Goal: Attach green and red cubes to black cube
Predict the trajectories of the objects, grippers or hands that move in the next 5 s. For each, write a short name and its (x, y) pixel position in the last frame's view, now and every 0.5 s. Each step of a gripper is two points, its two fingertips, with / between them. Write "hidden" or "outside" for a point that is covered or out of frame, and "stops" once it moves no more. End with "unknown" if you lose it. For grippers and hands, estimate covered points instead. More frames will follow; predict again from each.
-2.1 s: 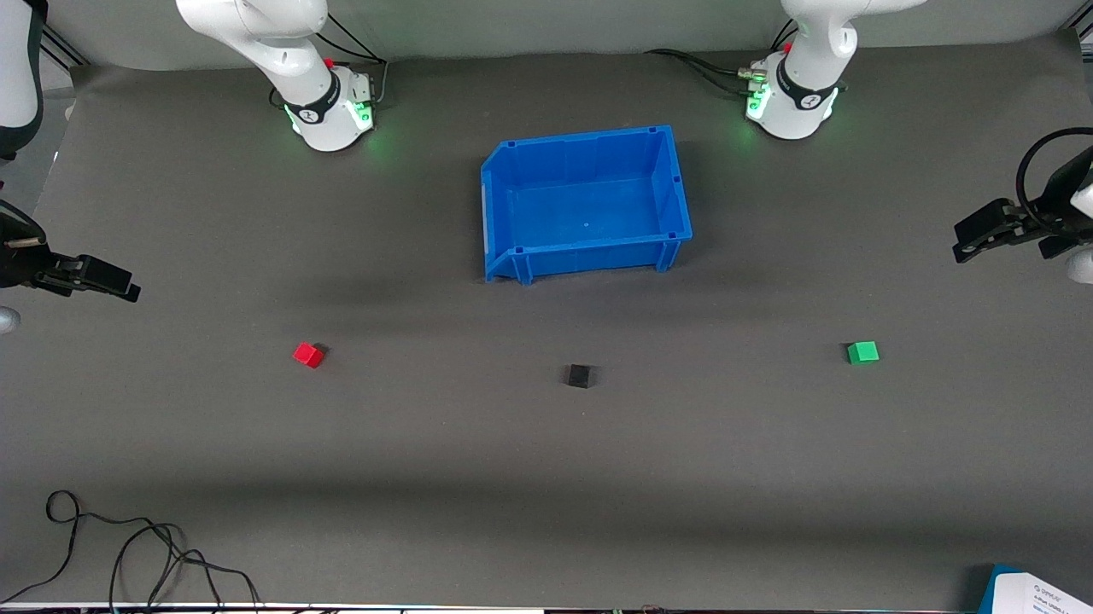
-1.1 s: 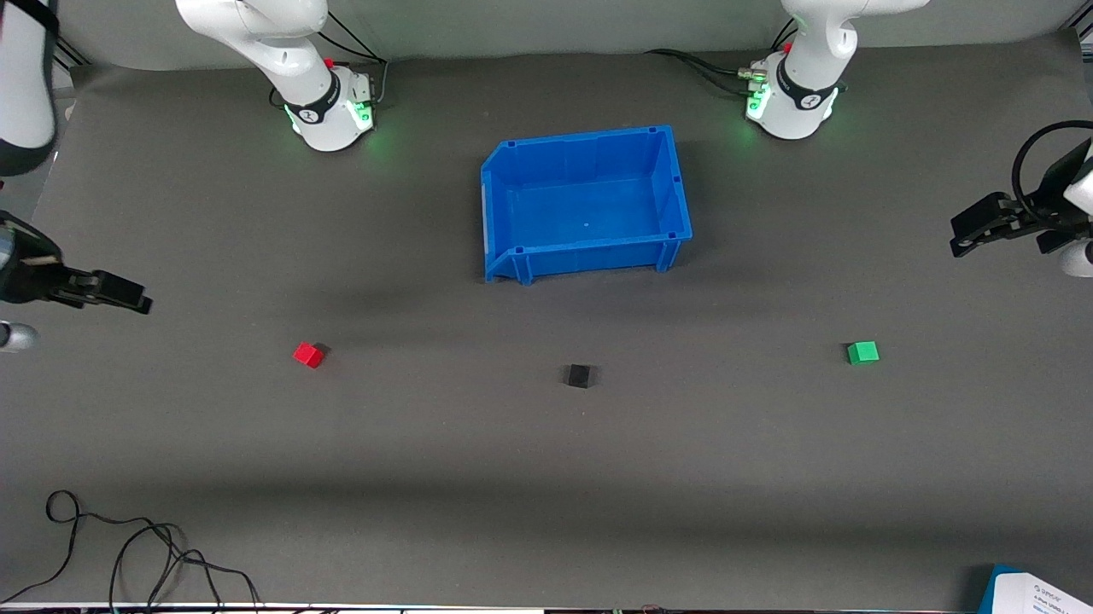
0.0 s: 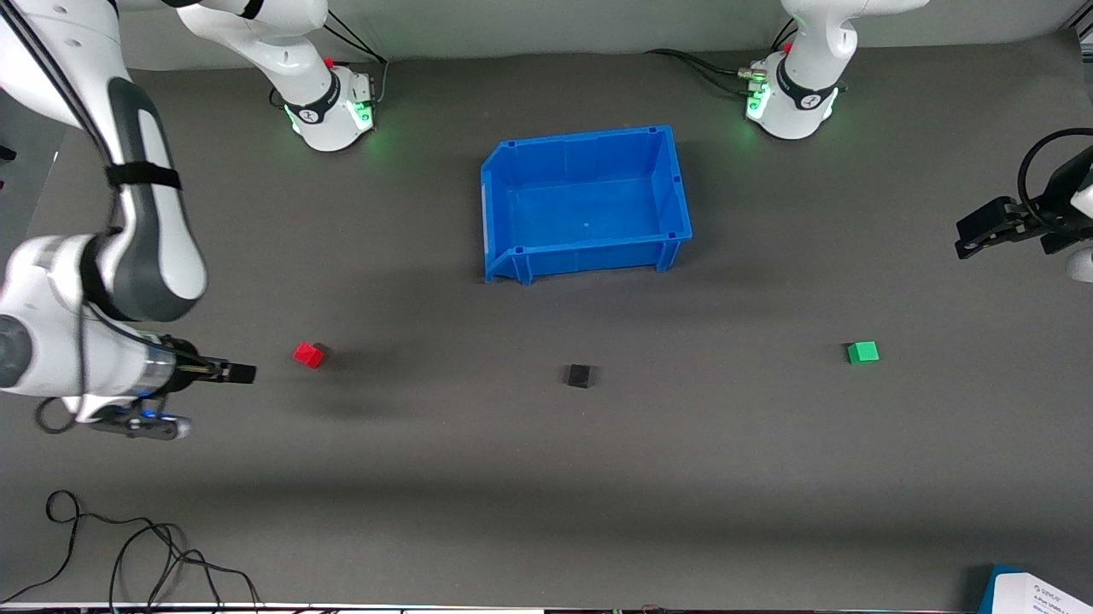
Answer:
red cube: (309, 355) (309, 355) (309, 355) (309, 355) (309, 355) (308, 357) (309, 370) (363, 389) (433, 392) (474, 401) (505, 399)
robot's left gripper: (963, 252)/(1042, 247) (963, 252)/(1043, 247) (965, 252)/(1044, 247) (972, 254)/(1052, 247) (995, 262)/(1068, 245) (1013, 304)/(1042, 248) (1012, 330)/(1008, 268) (966, 364)/(950, 309) (923, 367)/(907, 320) (895, 366)/(884, 322) (882, 370)/(872, 327)
robot's right gripper: (201, 366)/(251, 373) (254, 367)/(299, 374) (279, 348)/(316, 361) (288, 352)/(319, 365) (294, 353)/(317, 363) (298, 356)/(315, 363) (296, 371)/(312, 380) (350, 386)/(362, 400) (444, 385)/(451, 404) (475, 395)/(478, 415) (516, 394)/(517, 414)

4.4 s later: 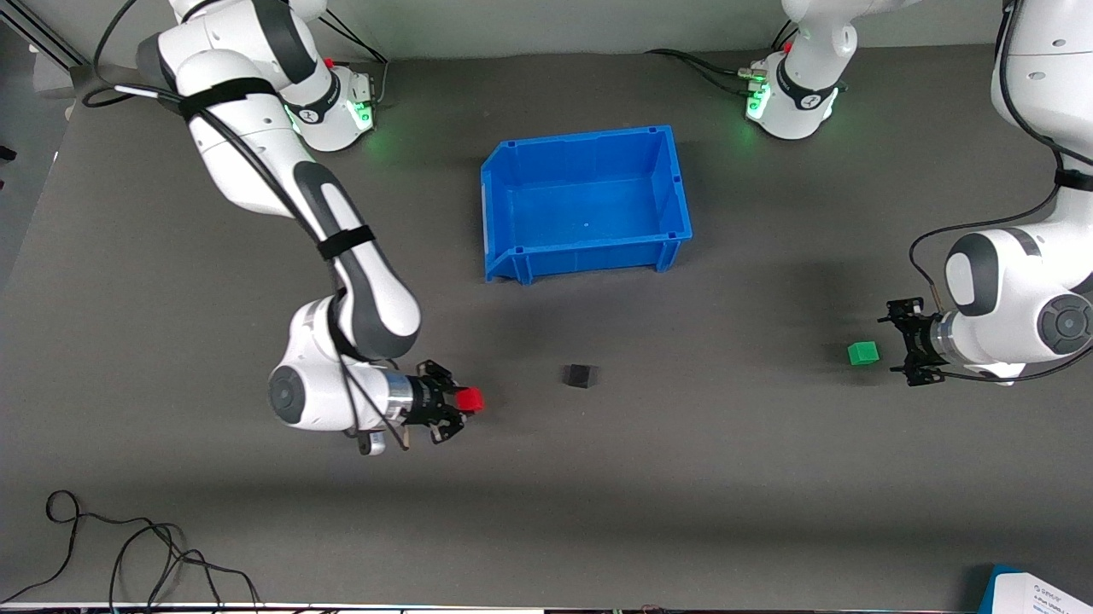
red cube: (468, 401) (500, 399) (531, 397) (538, 391) (544, 385) (546, 382) (547, 381) (550, 379) stops
green cube: (862, 353) (862, 353) (862, 353) (862, 351) (861, 349) (862, 349) (867, 360) (844, 377) (776, 385) (714, 390) (668, 388)
robot's left gripper: (896, 366)/(884, 322) (887, 369)/(876, 325) (873, 369)/(864, 327) (873, 364)/(865, 325) (868, 362)/(862, 330) (865, 356)/(861, 338) (875, 367)/(871, 350) (851, 391)/(846, 372) (788, 401)/(785, 381) (710, 406)/(709, 386) (655, 401)/(656, 383)
robot's right gripper: (466, 393)/(470, 412) (510, 395)/(511, 415) (531, 388)/(531, 408) (549, 373)/(550, 393) (545, 373)/(545, 393) (544, 373)/(545, 392) (545, 373)/(545, 392) (549, 371)/(549, 390) stops

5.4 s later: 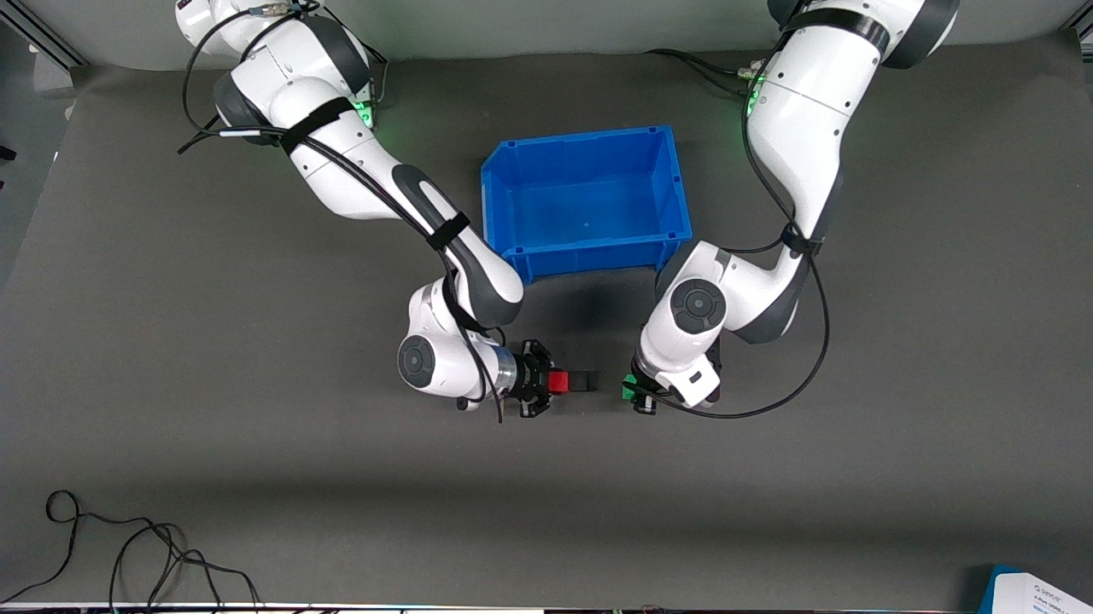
robot's left gripper: (635, 401)/(636, 383) (627, 397)/(628, 380) (617, 389)/(618, 372) (616, 390)/(617, 373) (616, 392)/(618, 375) (617, 396)/(619, 372) (617, 407)/(620, 364) (659, 442)/(659, 399) (762, 454)/(763, 406) (906, 409)/(916, 349) (1031, 310)/(1071, 256)
robot's right gripper: (558, 373)/(557, 392) (566, 374)/(565, 393) (568, 379)/(567, 398) (571, 377)/(571, 396) (572, 377)/(571, 396) (572, 377)/(571, 396) (570, 369)/(569, 407) (555, 385)/(551, 436) (493, 360)/(504, 411) (384, 346)/(412, 382) (250, 303)/(297, 322)

